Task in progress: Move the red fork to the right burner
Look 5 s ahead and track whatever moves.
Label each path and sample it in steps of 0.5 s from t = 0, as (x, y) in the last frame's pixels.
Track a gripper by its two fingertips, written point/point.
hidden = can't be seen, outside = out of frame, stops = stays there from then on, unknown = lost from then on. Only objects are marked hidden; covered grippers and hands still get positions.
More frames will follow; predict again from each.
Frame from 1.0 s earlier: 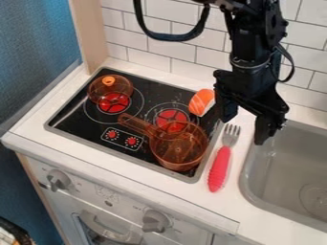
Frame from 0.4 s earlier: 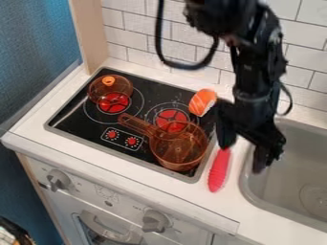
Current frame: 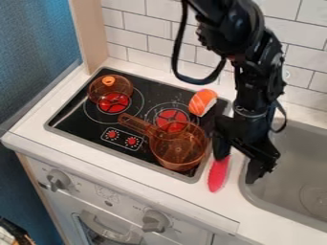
red-handled fork: (223, 159) (223, 159) (223, 158) (224, 158) (234, 145) (252, 129) (258, 119) (245, 119) (228, 120) (214, 109) (203, 100)
translucent orange saucepan: (172, 142) (167, 140) (165, 139) stops
toy salmon sushi: (203, 102) (203, 102) (203, 102) (203, 102) (203, 102) (203, 102) (203, 102) (203, 102) (198, 99) (191, 91) (189, 87)
black robot gripper: (219, 159)/(250, 182) (204, 159)/(234, 182) (204, 162)/(229, 181) (207, 166)/(228, 180) (218, 158)/(239, 169) (242, 145)/(267, 148) (255, 137)/(280, 134) (245, 138)/(267, 132) (230, 137)/(251, 130) (215, 126)/(235, 119) (204, 116)/(224, 110)

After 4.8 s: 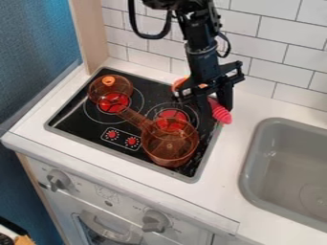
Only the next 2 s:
red-handled fork: (207, 101) (198, 99) (183, 94) (168, 104) (164, 109)
black robot gripper: (207, 117)/(228, 111) (199, 116)/(218, 109) (184, 110)/(202, 103) (170, 116)/(188, 108) (166, 120)/(195, 110)

